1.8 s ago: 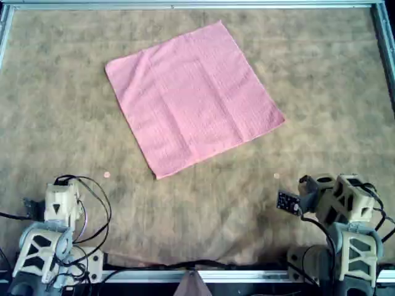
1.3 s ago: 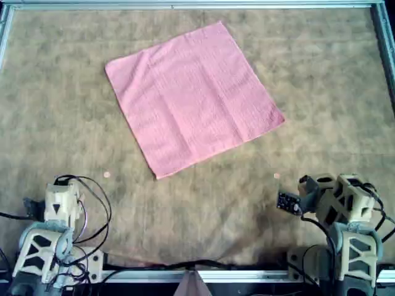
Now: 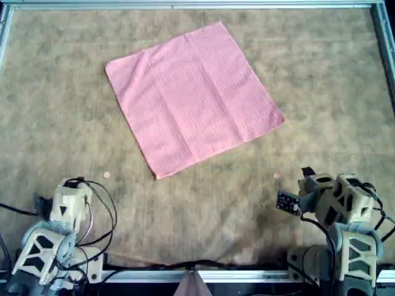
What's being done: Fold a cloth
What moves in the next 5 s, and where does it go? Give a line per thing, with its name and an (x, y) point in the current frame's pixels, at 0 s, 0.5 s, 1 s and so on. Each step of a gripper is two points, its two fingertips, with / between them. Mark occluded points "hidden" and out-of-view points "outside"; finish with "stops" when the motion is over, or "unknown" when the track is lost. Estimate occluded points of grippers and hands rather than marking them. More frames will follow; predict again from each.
left gripper: (85, 197)/(81, 195) (102, 185)/(98, 183) (124, 183)/(119, 182) (140, 181)/(134, 180) (151, 177)/(143, 173) (159, 181)/(150, 173) (160, 178)/(151, 171) (162, 172)/(151, 165) (162, 172)/(151, 164) (162, 169)/(153, 162) (162, 163)/(156, 159)
right gripper: (299, 182)/(305, 168) (305, 169)/(310, 154) (299, 159)/(301, 145) (290, 150)/(289, 139) (283, 141)/(280, 131) (279, 134)/(276, 125) (278, 132)/(275, 124) (278, 131)/(275, 123) (276, 126)/(273, 116) (275, 121)/(272, 109) (274, 121)/(273, 114)

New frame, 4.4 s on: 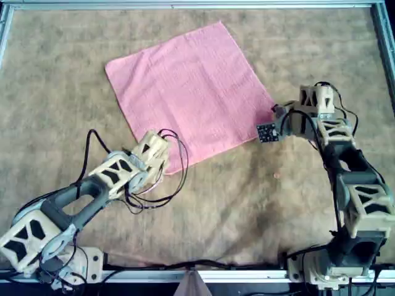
pink cloth: (191, 98) (191, 98) (191, 97) (191, 97) (191, 98) (190, 102) (189, 107) (188, 111) (188, 109) (187, 98) (186, 87)
left gripper: (162, 170)/(152, 163) (162, 164)/(155, 160) (161, 160)/(157, 157) (157, 157)/(154, 155) (152, 158)/(150, 156) (140, 157)/(138, 155) (129, 161)/(127, 160) (120, 165)/(118, 163) (121, 158)/(118, 156) (122, 125)/(119, 123) (118, 86)/(116, 84)
right gripper: (275, 121)/(272, 108) (275, 121)/(273, 113) (274, 120)/(273, 117) (274, 120)/(273, 118) (273, 123)/(272, 120) (270, 134)/(268, 132) (266, 150)/(264, 147) (262, 162)/(261, 160) (261, 156)/(260, 154) (256, 118)/(256, 116) (249, 78)/(250, 76)

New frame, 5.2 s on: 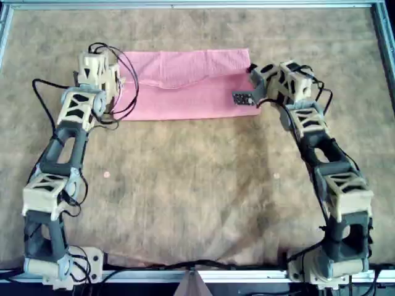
left gripper: (120, 78)/(118, 76) (122, 70)/(120, 68) (122, 70)/(114, 66) (97, 72)/(87, 66) (70, 79)/(58, 72) (45, 114)/(34, 101) (63, 143)/(55, 134) (78, 155)/(75, 154) (85, 158)/(81, 154) (98, 144)/(91, 135) (112, 125)/(104, 118)
right gripper: (248, 71)/(249, 68) (244, 63)/(246, 60) (249, 62)/(251, 52) (268, 71)/(270, 60) (286, 89)/(289, 77) (300, 131)/(305, 122) (294, 139)/(297, 133) (291, 139)/(295, 135) (285, 131)/(289, 124) (267, 117)/(271, 106) (256, 117)/(255, 108)

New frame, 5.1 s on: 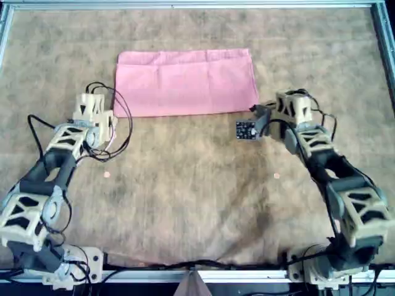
pink cloth: (186, 83) (186, 83) (186, 83) (186, 82) (186, 87) (187, 93) (187, 99) (187, 113) (188, 128) (188, 133) (189, 135)
left gripper: (115, 121)/(106, 115) (128, 115)/(119, 110) (129, 111)/(123, 108) (128, 109)/(125, 107) (126, 113)/(123, 112) (124, 119)/(121, 117) (122, 124)/(119, 122) (122, 138)/(120, 136) (123, 153)/(120, 152) (120, 159)/(115, 155) (116, 162)/(109, 155)
right gripper: (254, 117)/(251, 108) (251, 112)/(249, 102) (250, 105)/(248, 98) (248, 101)/(247, 97) (249, 105)/(249, 102) (251, 112)/(251, 109) (253, 119)/(253, 116) (255, 132)/(254, 129) (256, 146)/(255, 143) (257, 153)/(256, 147) (259, 157)/(257, 148)

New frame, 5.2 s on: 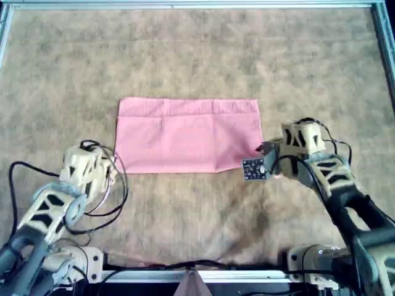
pink cloth: (189, 136) (189, 136) (189, 136) (189, 136) (189, 136) (189, 136) (188, 136) (178, 131) (162, 132) (156, 132) (153, 133)
left gripper: (114, 163)/(107, 155) (108, 162)/(102, 150) (107, 163)/(101, 151) (108, 165)/(103, 154) (108, 165)/(103, 154) (108, 165)/(103, 154) (108, 165)/(103, 154) (105, 164)/(99, 153) (93, 161)/(86, 150) stops
right gripper: (260, 159)/(257, 149) (277, 170)/(278, 158) (280, 172)/(280, 161) (270, 172)/(267, 162) (254, 169)/(251, 160) (252, 168)/(249, 161) (249, 163)/(248, 160) (224, 133)/(224, 130) (163, 137)/(163, 134) (136, 143)/(136, 140) (134, 146)/(134, 142)

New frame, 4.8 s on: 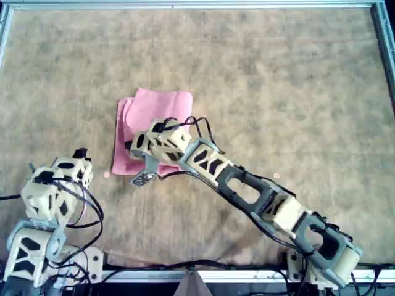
left gripper: (91, 160)/(83, 149) (91, 160)/(83, 149) (91, 160)/(83, 149) (91, 161)/(84, 150) (92, 162)/(85, 151) (89, 170)/(85, 166) (86, 174)/(83, 172) (84, 185)/(81, 184) (83, 194)/(80, 192) stops
right gripper: (126, 147)/(126, 144) (142, 145)/(143, 140) (159, 144)/(160, 136) (226, 143)/(227, 134) (298, 143)/(297, 132) (301, 161)/(303, 154) (303, 160)/(307, 154) (299, 170)/(303, 166) (295, 181)/(298, 178) stops

